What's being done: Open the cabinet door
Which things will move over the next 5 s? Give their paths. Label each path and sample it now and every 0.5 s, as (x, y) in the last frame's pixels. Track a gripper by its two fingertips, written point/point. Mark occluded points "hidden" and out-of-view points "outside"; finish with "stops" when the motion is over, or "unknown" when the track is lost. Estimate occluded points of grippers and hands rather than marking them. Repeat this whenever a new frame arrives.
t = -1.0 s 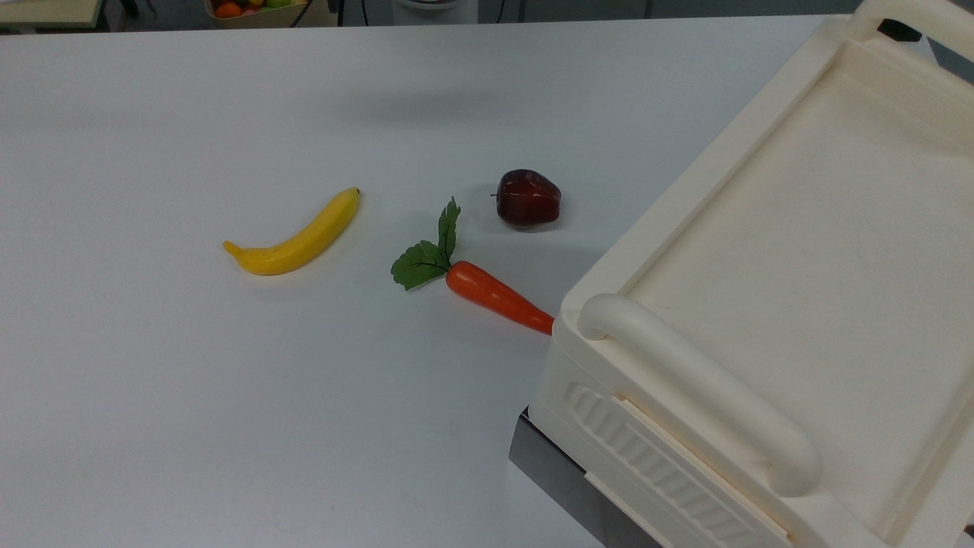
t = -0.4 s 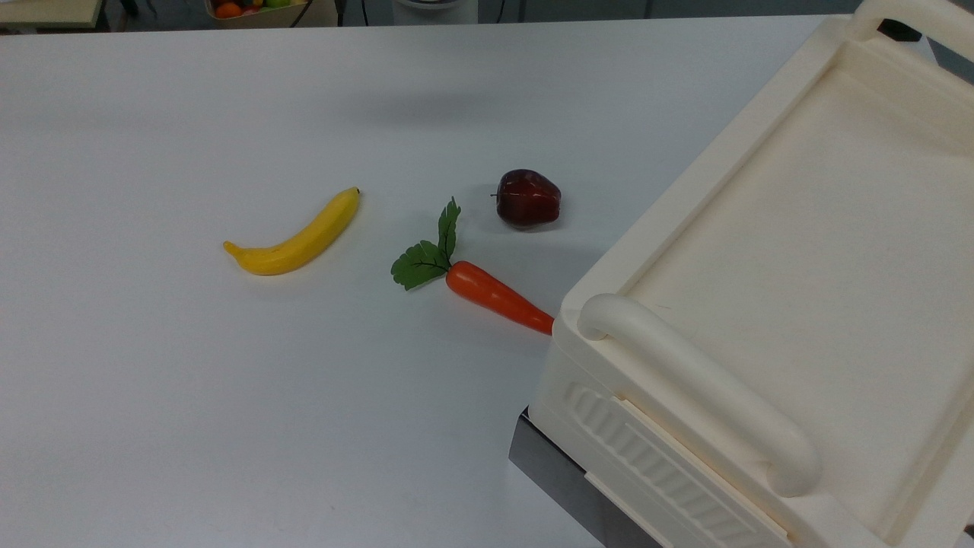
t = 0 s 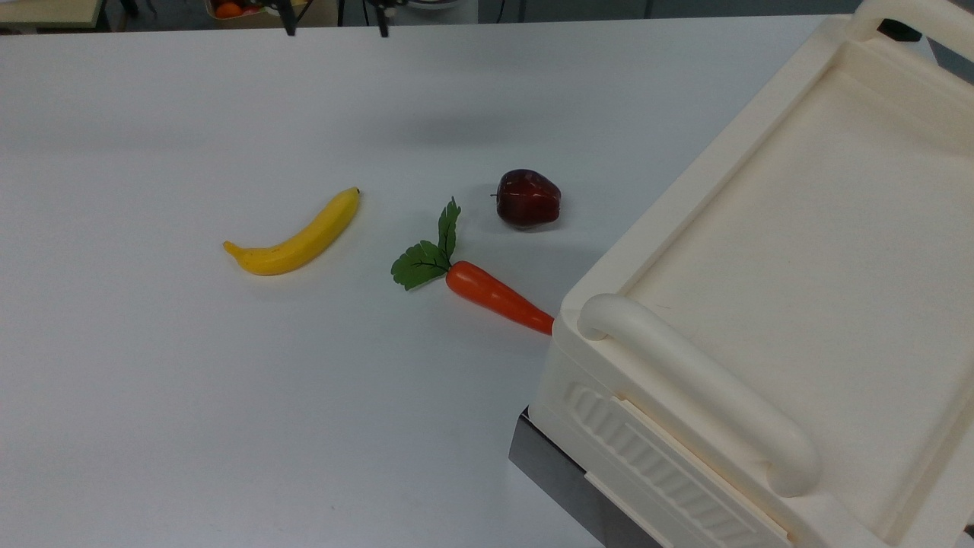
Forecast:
gripper: (301, 32)/(385, 32) (421, 80)/(511, 66) (572, 123)/(655, 89) (648, 148)/(711, 101) (686, 137)/(741, 92) (712, 146)/(748, 115) (726, 145)/(753, 120) (729, 142)/(742, 131) (730, 141)/(740, 132) (720, 135)/(730, 127) (683, 117)/(694, 108)

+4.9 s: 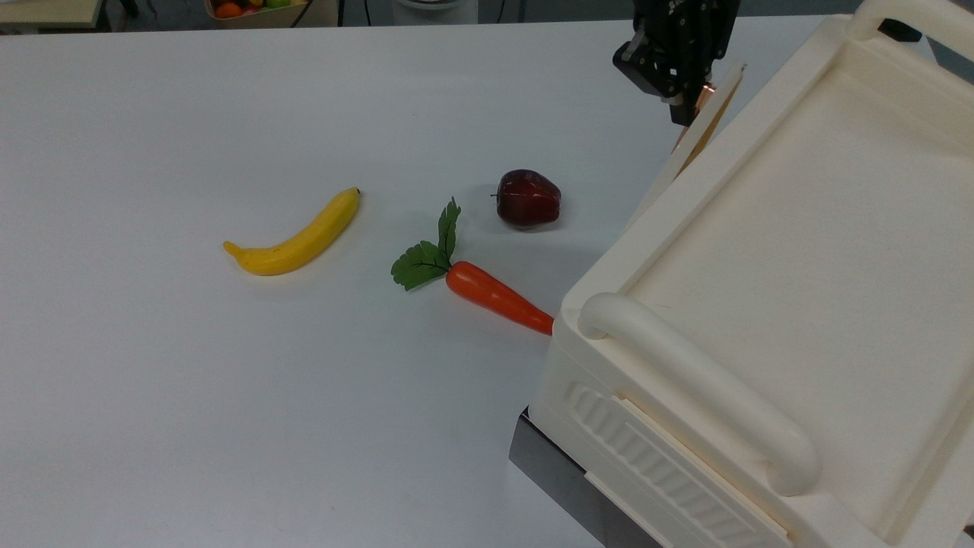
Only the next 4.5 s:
white cabinet door with copper handle: (653, 209) (637, 201) (628, 198) (623, 196) (620, 195) (588, 193) (506, 208) (436, 254) (414, 282) (422, 269)
gripper: (689, 119)/(700, 110) (606, 87)/(646, 59) (570, 33)/outside (684, 20)/outside (718, 57)/(800, 14) (659, 73)/(746, 39) (513, 89)/(608, 69) (444, 84)/(537, 73) (407, 73)/(492, 73) (363, 39)/(446, 45)

